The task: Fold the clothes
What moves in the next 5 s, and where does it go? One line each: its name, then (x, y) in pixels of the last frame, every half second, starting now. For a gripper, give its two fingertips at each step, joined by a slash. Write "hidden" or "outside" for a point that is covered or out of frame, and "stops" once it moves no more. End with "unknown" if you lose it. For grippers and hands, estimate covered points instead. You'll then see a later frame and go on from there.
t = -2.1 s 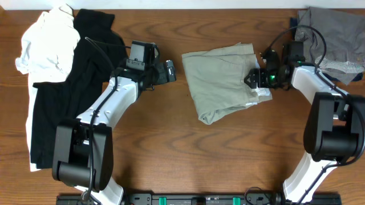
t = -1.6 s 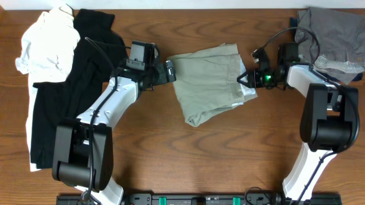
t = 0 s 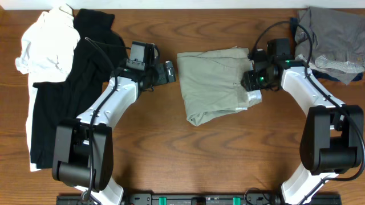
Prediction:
folded khaki shorts: (216, 84) (216, 84) (218, 80) (236, 55) (253, 29) (271, 7) (289, 8) (308, 9) (321, 13) (324, 21) (327, 29)
robot's right gripper: (241, 84)/(255, 81) (239, 82)/(259, 75) (236, 85)/(245, 82) (234, 74)/(234, 74) (260, 17)/(261, 17) outside outside outside (350, 3)/(350, 3) (339, 51)/(347, 61) (335, 41)/(362, 52)

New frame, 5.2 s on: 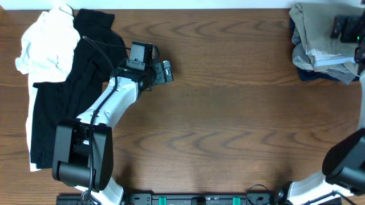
folded khaki shorts: (328, 33) (330, 36) (333, 41) stops
robot's right gripper: (339, 14)/outside (329, 29)/(359, 29) (325, 39)/(350, 43) (360, 7)/outside (334, 5)/outside (342, 14)/outside (277, 68)/(315, 62) (264, 109)/(296, 105) (262, 116)/(292, 114) stops

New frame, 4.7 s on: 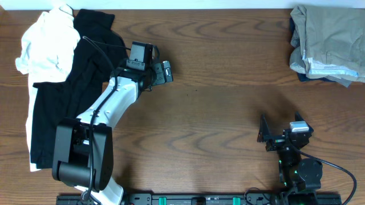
robot's left gripper: (146, 76)/(170, 71) (146, 76)/(170, 71) (135, 61)/(163, 64) (102, 85)/(133, 87) (90, 110)/(120, 106) (93, 114)/(122, 111) (94, 117)/(123, 114) stops

